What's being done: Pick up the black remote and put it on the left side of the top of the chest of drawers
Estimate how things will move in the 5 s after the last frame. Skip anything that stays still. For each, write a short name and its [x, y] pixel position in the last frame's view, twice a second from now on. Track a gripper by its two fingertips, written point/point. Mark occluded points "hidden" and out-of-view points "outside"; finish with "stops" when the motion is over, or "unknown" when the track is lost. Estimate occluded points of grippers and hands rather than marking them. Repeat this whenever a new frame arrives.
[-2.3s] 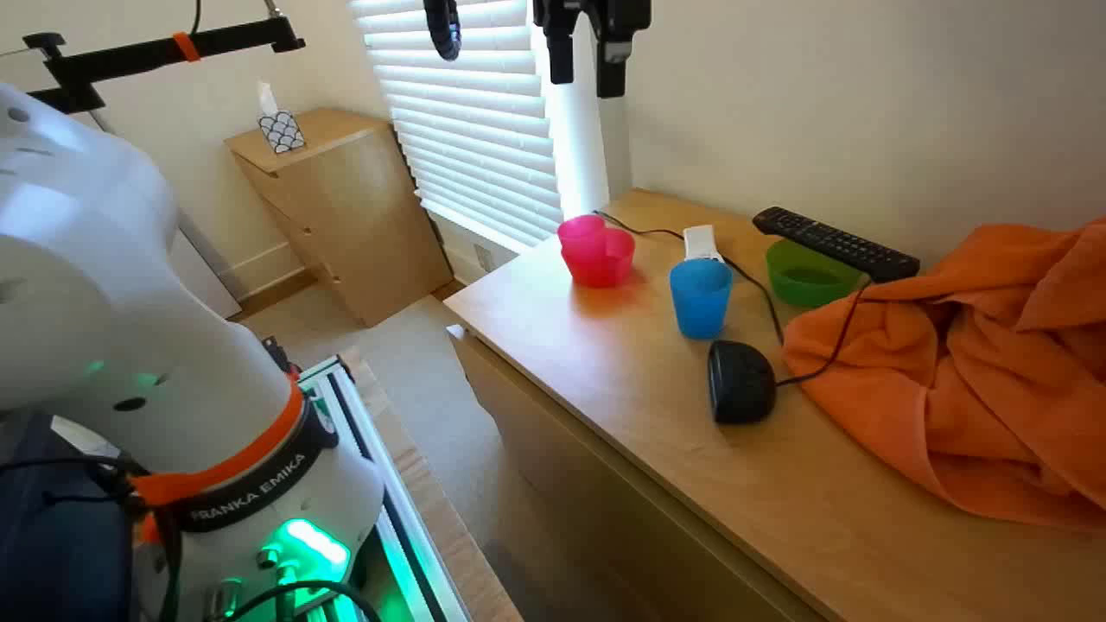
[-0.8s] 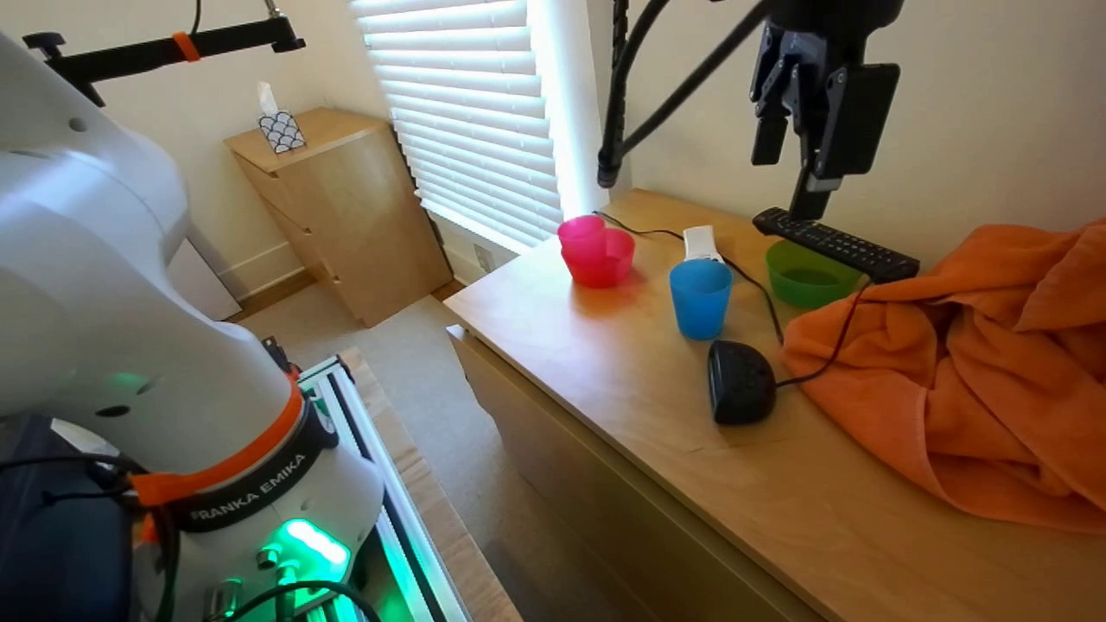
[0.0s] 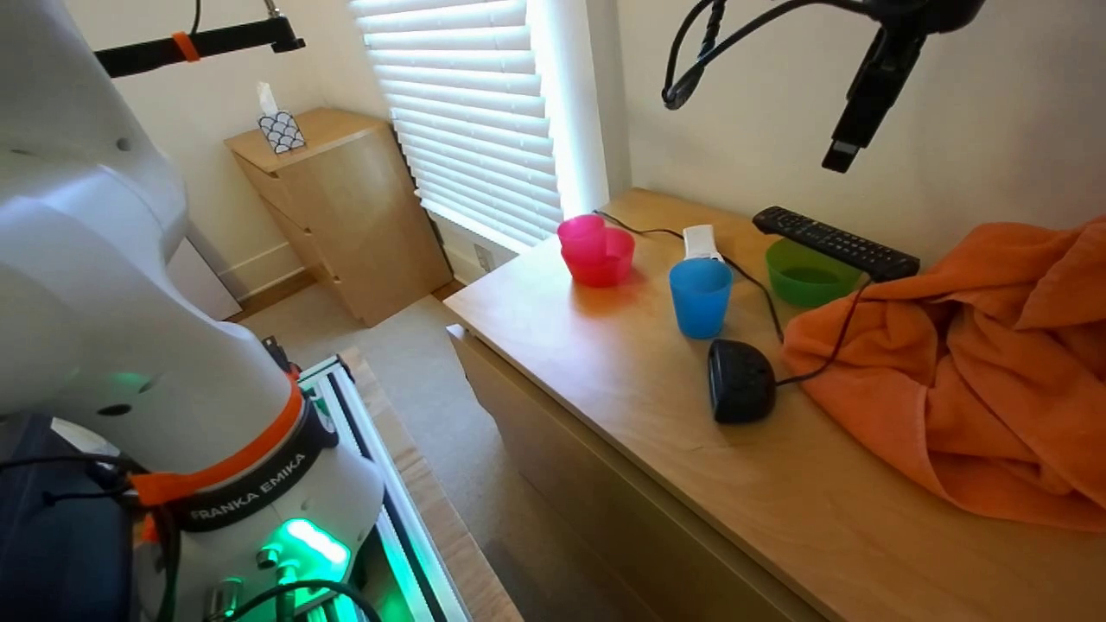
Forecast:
black remote control: [835, 244] [835, 244] [835, 244] [835, 244] [832, 241] [831, 240] [832, 241] [833, 242] [847, 232] [805, 180] [756, 158]
gripper: [836, 171]/[858, 121] [843, 181]/[872, 133] [838, 225]/[873, 182] [820, 234]/[855, 196] [796, 233]/[830, 200] [785, 232]/[823, 204] [773, 246]/[814, 224] [792, 247]/[812, 238] [805, 239]/[825, 230] [776, 179]/[793, 167] [718, 172]/[732, 161]

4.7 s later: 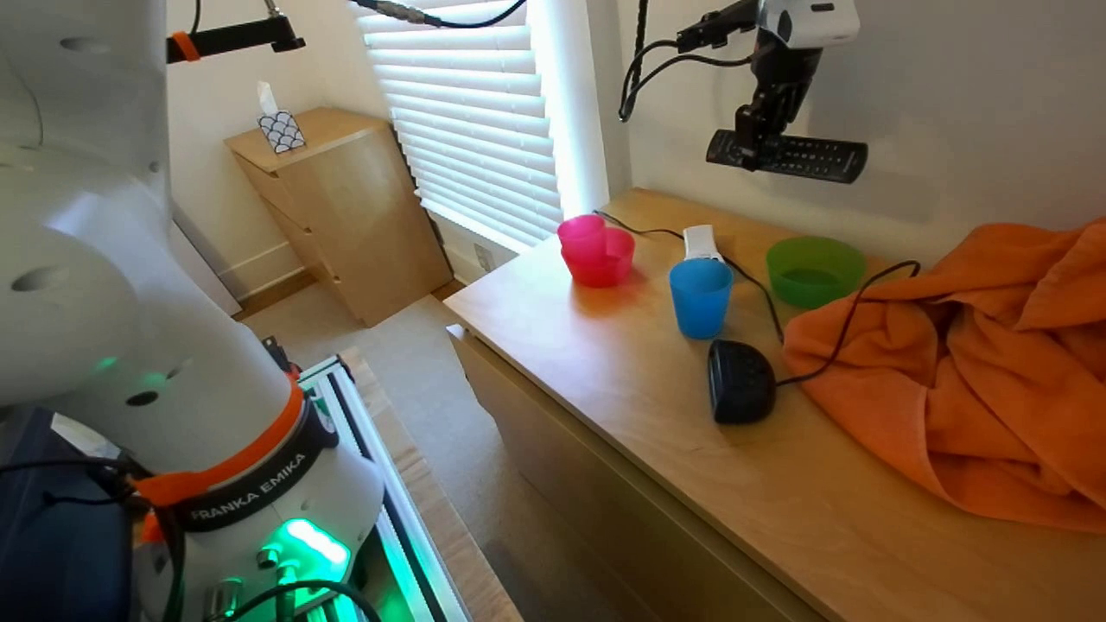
black remote control: [786, 155] [733, 161] [733, 164] [645, 163] [556, 162] [538, 175] [540, 179] [554, 176] [570, 172] [568, 186] [555, 212]
gripper: [751, 170]/[766, 159] [703, 174]/[716, 164] [702, 177]/[715, 167] [616, 176]/[633, 170] [538, 169]/[559, 167] [523, 189]/[541, 186] [511, 200]/[527, 197] [545, 186]/[556, 185] [556, 187]/[561, 187] [567, 198]/[562, 198] [542, 228]/[536, 228]

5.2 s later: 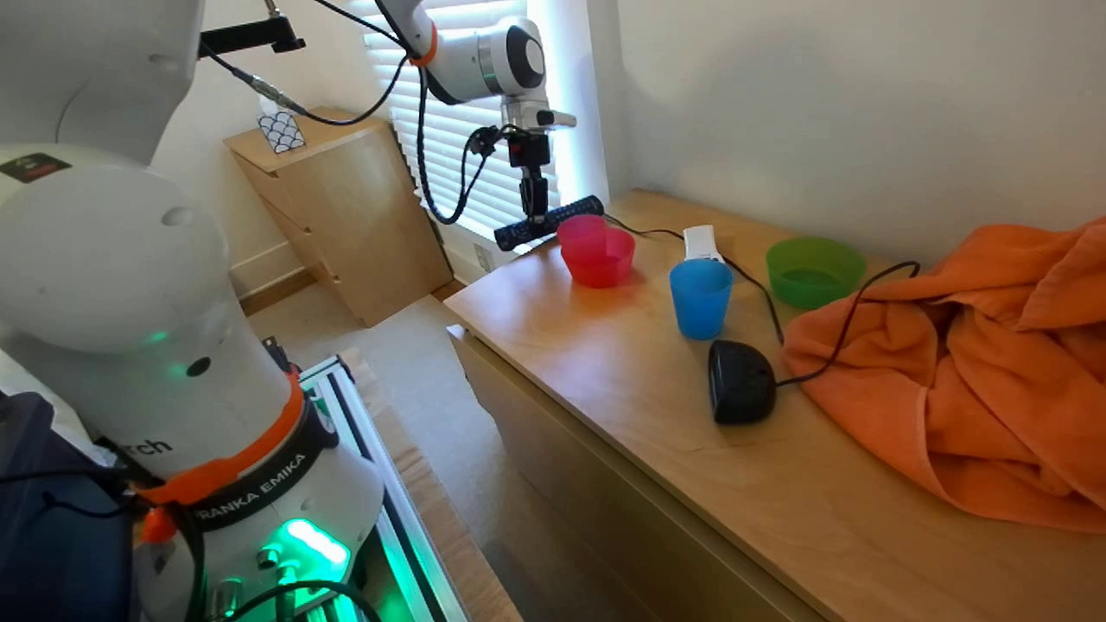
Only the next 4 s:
black remote control: [550, 223] [545, 212] [545, 219] [551, 228] [557, 244] stops
gripper: [541, 235]/[537, 234] [538, 219]/[534, 221] [539, 230]/[534, 232] [554, 238]/[543, 242] [564, 240]/[542, 248] [540, 185]/[527, 197] [492, 200]/[499, 208] [479, 216]/[493, 222] [408, 281]/[447, 283]

